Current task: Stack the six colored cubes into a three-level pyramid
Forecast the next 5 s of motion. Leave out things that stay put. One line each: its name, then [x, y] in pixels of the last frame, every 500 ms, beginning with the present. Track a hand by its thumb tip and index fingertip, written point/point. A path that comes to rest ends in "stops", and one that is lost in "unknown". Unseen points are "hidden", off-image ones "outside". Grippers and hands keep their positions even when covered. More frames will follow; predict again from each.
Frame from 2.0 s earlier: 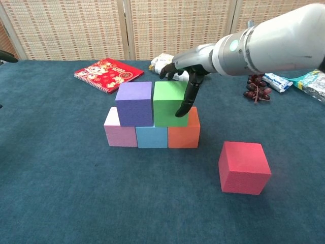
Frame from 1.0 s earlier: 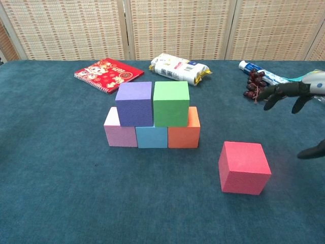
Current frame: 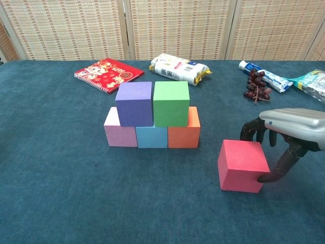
red cube: [243, 165] [241, 116] [184, 52] [151, 68] [152, 69] [154, 69] [153, 71] stops
left robot hand: outside outside [0, 102]/[6, 60] [0, 107]/[5, 66] [0, 107]/[2, 66] [0, 109]/[3, 68] [0, 111]/[3, 70] [0, 112]/[2, 70] [0, 112]/[2, 70] [0, 117]/[9, 75] [17, 141]/[38, 103]
right robot hand: [258, 180]/[242, 144] [263, 127]/[238, 90] [206, 56]/[180, 27] [167, 68]/[151, 45] [166, 70]/[154, 47] [167, 71]/[158, 47] [166, 75]/[158, 49] [165, 78]/[158, 51] [166, 80]/[151, 45] [175, 75]/[156, 37] [220, 86]/[201, 49]

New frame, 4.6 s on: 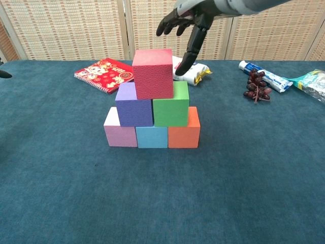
left robot hand: [0, 118]/[11, 76] [21, 147]/[44, 110] [64, 149]/[78, 128] [82, 152]/[95, 131] [96, 154]/[107, 133] [101, 151]/[108, 132] [94, 152]/[106, 132] [101, 150]/[108, 131] [99, 146]/[106, 127] [85, 135]/[97, 115] [96, 131]/[110, 109]
right robot hand: [177, 74]/[157, 35] [231, 89]/[212, 52] [212, 118]/[195, 81] [202, 124]/[187, 86] [199, 125]/[183, 85] [198, 126]/[182, 86] [201, 124]/[186, 86] [197, 123]/[182, 83] [199, 121]/[182, 81] [205, 110]/[189, 70] [193, 106]/[181, 66]

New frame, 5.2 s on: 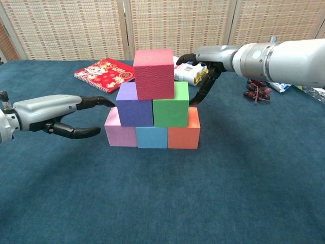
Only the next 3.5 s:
left robot hand: [100, 129]/[115, 106] [106, 131]/[119, 108] [108, 131]/[119, 108] [110, 130]/[120, 107] [111, 129]/[120, 107] [105, 127]/[117, 106] [71, 111]/[85, 84] outside
right robot hand: [189, 104]/[177, 64] [187, 106]/[175, 66] [186, 106]/[174, 66] [185, 105]/[173, 66] [185, 105]/[173, 66] [193, 104]/[179, 64] [223, 78]/[204, 33] outside

